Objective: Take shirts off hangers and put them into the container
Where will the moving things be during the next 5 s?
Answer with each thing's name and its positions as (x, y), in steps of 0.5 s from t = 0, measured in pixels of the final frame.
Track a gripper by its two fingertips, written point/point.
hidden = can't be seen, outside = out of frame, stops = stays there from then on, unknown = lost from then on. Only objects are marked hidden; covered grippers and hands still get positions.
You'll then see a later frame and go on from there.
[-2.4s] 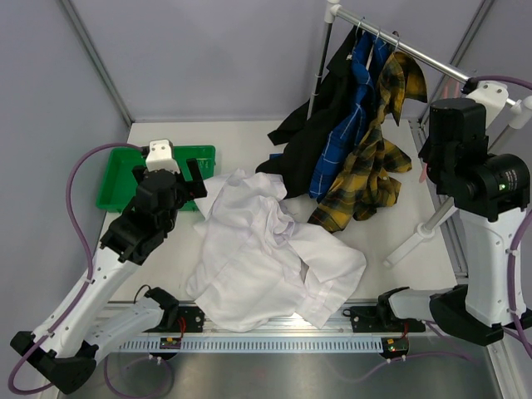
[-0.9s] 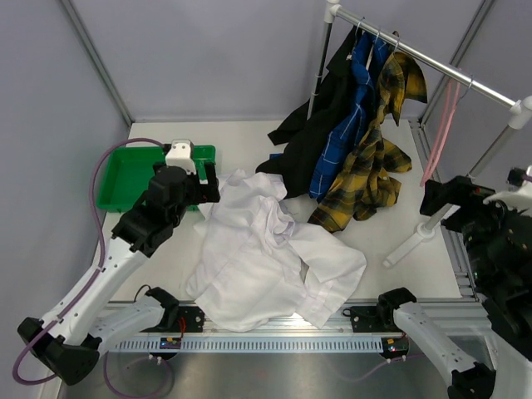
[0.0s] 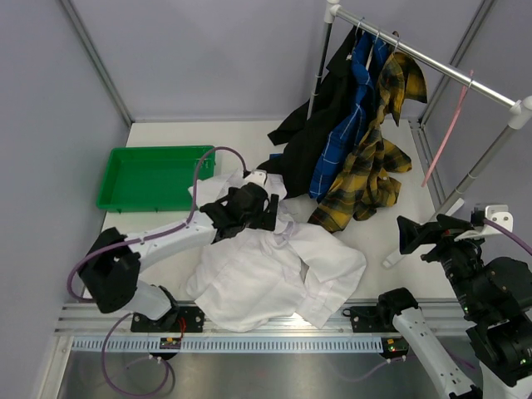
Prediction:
white shirt: (264, 254) (264, 255) (237, 236) (206, 222) (185, 218) (185, 219) (185, 219) (184, 219) (182, 219) (178, 213) (182, 197)
robot's left gripper: (245, 213)/(273, 218) (251, 221)/(252, 221) (204, 167)/(205, 167) (138, 142)/(139, 141) (143, 170)/(144, 170) (134, 185)/(158, 173) (153, 188)/(182, 175) (192, 249)/(221, 244) (206, 247)/(216, 245) (200, 211)/(200, 211) (150, 149)/(150, 149)
robot's right gripper: (401, 216)/(439, 214) (398, 225)/(434, 219) (396, 228)/(432, 222) (391, 232)/(426, 223) (389, 239)/(422, 228) (387, 239)/(421, 227) (387, 239)/(420, 227) (385, 241)/(417, 228) stops

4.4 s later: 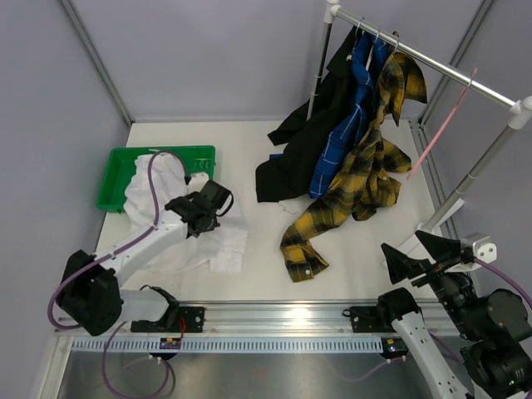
white shirt: (177, 216) (182, 198) (180, 195) (179, 194) (179, 194) (179, 194) (179, 194) (179, 193) (181, 188) stops
robot's left gripper: (203, 223)/(203, 223) (153, 153)/(153, 153) (156, 163)/(156, 163) (156, 185)/(164, 181) (132, 163)/(158, 146) (151, 244)/(173, 224) (158, 247)/(174, 225) (166, 228)/(166, 228) (156, 157)/(156, 157) (180, 178)/(180, 178) (176, 182)/(188, 170)

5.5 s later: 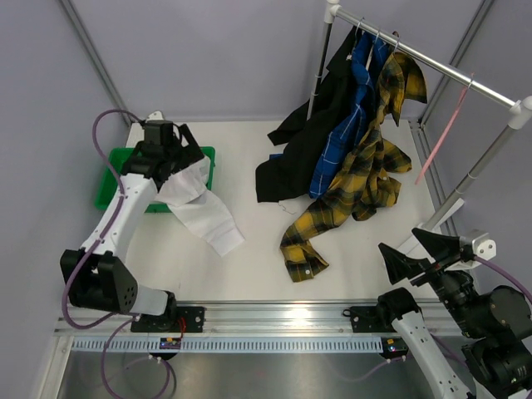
white shirt: (180, 189) (179, 189) (179, 189) (176, 185) (170, 178) (167, 174) (166, 176) stops
robot's left gripper: (175, 167)/(200, 153) (219, 227)/(246, 224) (222, 237)/(246, 236) (230, 234)/(231, 234) (189, 159)/(190, 159) (148, 153)/(150, 152) (157, 177)/(163, 174) (152, 174)/(174, 165) (136, 154)/(160, 137) (156, 199)/(174, 184) (163, 181)/(177, 171)

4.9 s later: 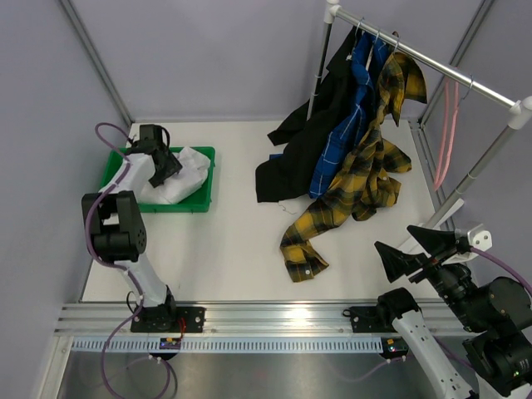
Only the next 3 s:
robot's left gripper: (162, 182)/(176, 172) (166, 189)/(183, 178) (146, 167)/(170, 150) (121, 175)/(151, 160) (97, 211)/(133, 201) (102, 225)/(138, 214) (109, 227)/(144, 216)
robot's right gripper: (378, 241)/(408, 225) (377, 239)/(408, 224) (377, 239)/(408, 224) (379, 233)/(411, 220) (389, 227)/(423, 218) (388, 226)/(422, 219) (386, 224)/(419, 217)

